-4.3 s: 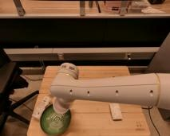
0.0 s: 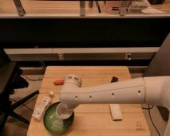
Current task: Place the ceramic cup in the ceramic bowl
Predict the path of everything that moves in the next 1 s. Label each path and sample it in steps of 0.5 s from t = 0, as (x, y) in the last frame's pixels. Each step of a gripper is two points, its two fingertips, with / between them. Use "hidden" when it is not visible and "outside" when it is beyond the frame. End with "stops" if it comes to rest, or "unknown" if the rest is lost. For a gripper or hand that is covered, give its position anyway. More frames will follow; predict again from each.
robot's right gripper: (72, 108)/(71, 108) (72, 108)/(71, 108) (75, 105)/(65, 109)

